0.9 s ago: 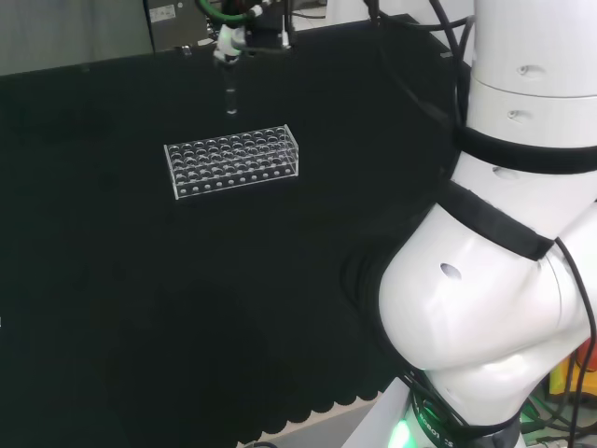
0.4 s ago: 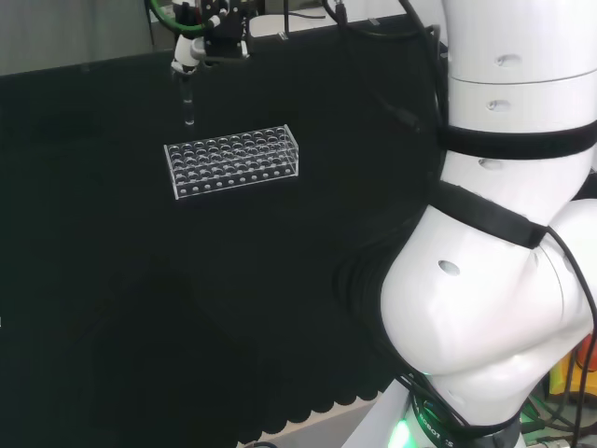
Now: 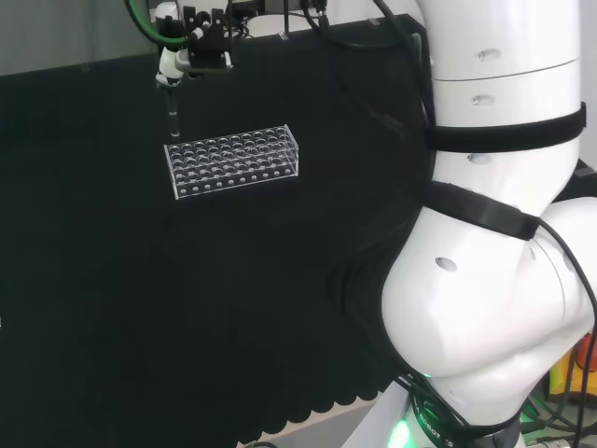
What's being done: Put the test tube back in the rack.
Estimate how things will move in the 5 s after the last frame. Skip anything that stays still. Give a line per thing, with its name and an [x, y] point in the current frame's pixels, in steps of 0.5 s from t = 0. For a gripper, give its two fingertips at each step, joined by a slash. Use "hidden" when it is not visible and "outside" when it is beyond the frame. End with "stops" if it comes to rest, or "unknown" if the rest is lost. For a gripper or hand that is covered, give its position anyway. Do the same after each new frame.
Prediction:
clear test tube: [172, 109] [168, 118] [173, 126] [174, 132] [173, 136] [174, 142] [175, 148] [175, 153] [175, 158] stops
robot gripper: [167, 90]/[171, 79] [163, 98]/[167, 88] [169, 107]/[172, 96] [170, 111]/[173, 101] [168, 115]/[171, 105] [170, 122]/[173, 111] [171, 129]/[174, 118] [170, 135]/[173, 125] [170, 141]/[173, 131] [172, 143]/[174, 132] [173, 139]/[174, 122]

